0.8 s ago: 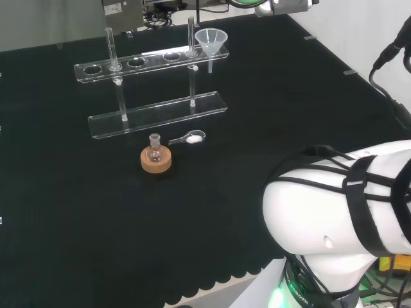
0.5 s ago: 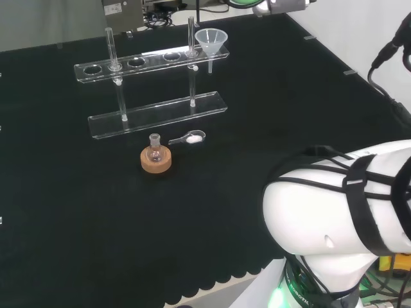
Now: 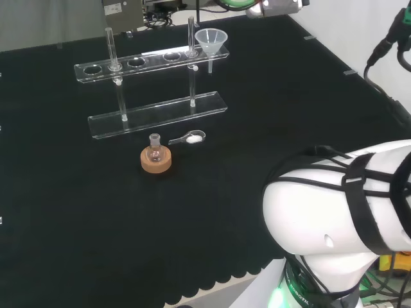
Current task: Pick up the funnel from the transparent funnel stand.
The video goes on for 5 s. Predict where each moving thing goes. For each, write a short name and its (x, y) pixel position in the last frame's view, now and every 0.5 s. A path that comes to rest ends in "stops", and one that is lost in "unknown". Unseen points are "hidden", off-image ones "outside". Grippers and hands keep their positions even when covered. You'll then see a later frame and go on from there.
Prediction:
robot's hand: outside outside outside outside outside outside (217, 14) (210, 23) (206, 27) (206, 31) (206, 37)

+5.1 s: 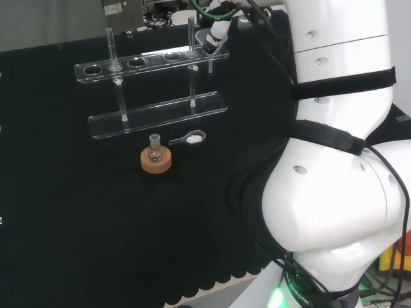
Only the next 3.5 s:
translucent plastic funnel: (211, 45) (211, 45) (211, 45) (211, 45) (211, 45) (211, 42) (212, 25) (213, 12)
robot's hand: (207, 37) (207, 39) (207, 39) (206, 40) (208, 42) (214, 39) (209, 24) (214, 8)

